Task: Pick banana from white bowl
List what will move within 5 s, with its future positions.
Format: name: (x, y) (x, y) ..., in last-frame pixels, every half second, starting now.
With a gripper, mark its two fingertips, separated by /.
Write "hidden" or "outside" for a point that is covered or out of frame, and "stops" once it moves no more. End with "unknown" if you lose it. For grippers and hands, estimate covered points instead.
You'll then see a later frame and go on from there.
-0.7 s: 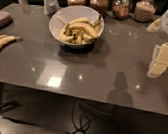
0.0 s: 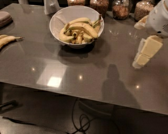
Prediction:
robot gripper: (136, 66)/(135, 27) (130, 65)/(129, 29) (123, 61)/(123, 26) (115, 55)/(117, 21) (103, 45)/(109, 14) (102, 44)/(108, 14) (98, 42)/(106, 14) (93, 38)/(103, 14) (88, 35)/(100, 15) (84, 31)/(96, 14) (80, 27)/(91, 13)

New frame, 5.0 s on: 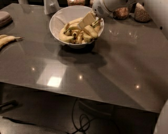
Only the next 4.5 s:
yellow banana: (83, 29) (83, 29) (83, 29) (83, 29) (83, 28) (83, 28) (84, 29) (84, 29) (86, 27) (89, 22)
robot gripper: (80, 27)/(91, 13) (79, 26)/(89, 13) (80, 27)/(89, 14) (80, 29)/(89, 16) (81, 29)/(88, 18) (81, 28)/(87, 19) (82, 28)/(87, 21) (82, 29)/(86, 23) (84, 26)/(88, 21) (86, 21)/(90, 16)

